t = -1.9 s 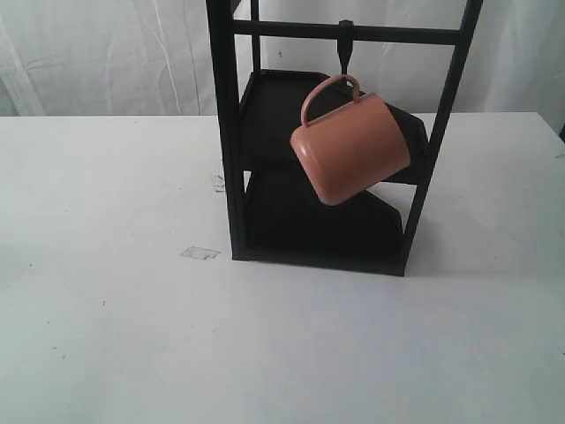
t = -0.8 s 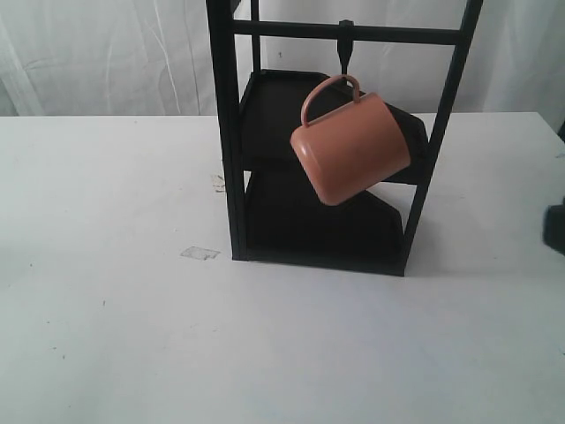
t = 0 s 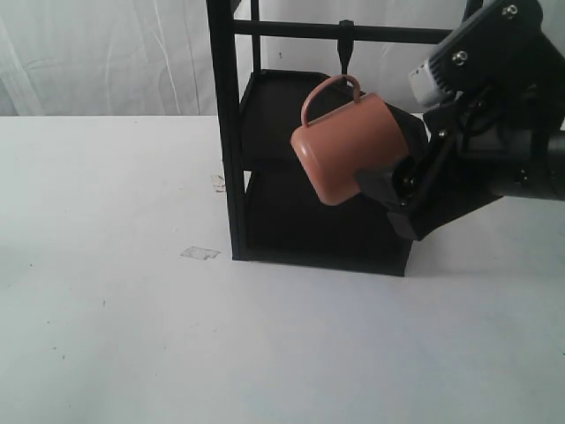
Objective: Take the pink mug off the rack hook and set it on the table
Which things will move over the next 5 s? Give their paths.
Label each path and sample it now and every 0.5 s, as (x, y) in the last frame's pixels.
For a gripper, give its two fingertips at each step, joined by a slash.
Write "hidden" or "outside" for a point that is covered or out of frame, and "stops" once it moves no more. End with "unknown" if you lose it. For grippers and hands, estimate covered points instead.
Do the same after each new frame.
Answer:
pink mug: (350, 144) (350, 144) (338, 147) (338, 145) (337, 144) (340, 141) (352, 130) (342, 111) (346, 146) (391, 203) (436, 260)
black shelf rack with hook: (328, 148) (328, 148) (328, 148) (329, 148) (330, 147) (331, 146) (335, 144) stops
robot's right gripper: (364, 180)/(426, 125) (352, 182)/(409, 126) (310, 192)/(363, 137) (305, 191)/(355, 141) (287, 187)/(335, 141) (307, 167)/(321, 154) (314, 154)/(323, 146) (303, 137)/(313, 128) (274, 192)/(282, 180) (369, 347)/(373, 333) (439, 322)/(447, 311)

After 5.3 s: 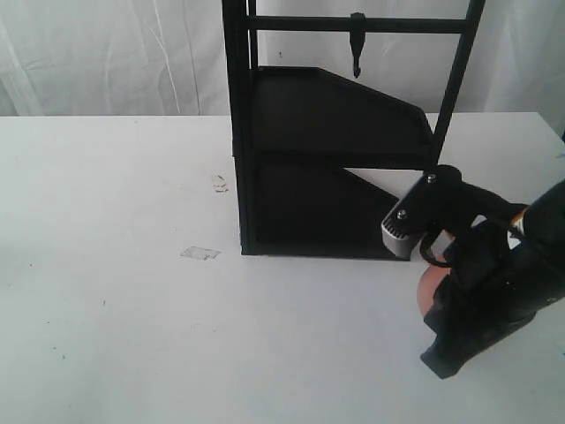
pink mug: (463, 294) (461, 305) (459, 316) (457, 325) stops
robot's right gripper: (434, 323)/(443, 312) (436, 349)/(444, 338) (425, 353)/(433, 343) (425, 359)/(432, 348) (422, 361)/(430, 351) (422, 361)/(429, 351) (422, 361)/(429, 351) (420, 362)/(427, 352) (420, 361)/(427, 351) (407, 373)/(436, 337) (405, 365)/(437, 325)

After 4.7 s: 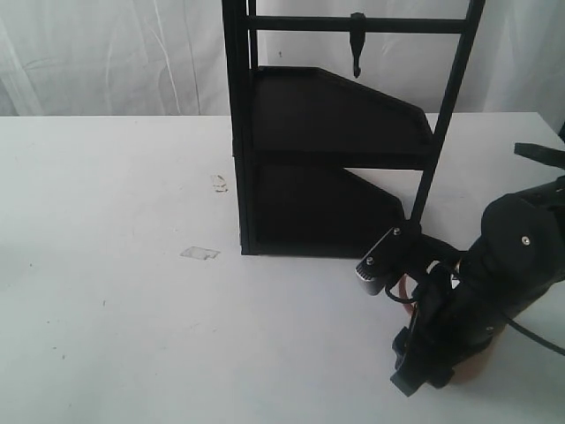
robot's right gripper: (406, 375)/(438, 335) (406, 358)/(439, 318) (415, 346)/(451, 304) (458, 287)/(495, 252) (505, 244)/(505, 244) (530, 214)/(530, 214) (531, 213)/(532, 213) outside outside outside outside

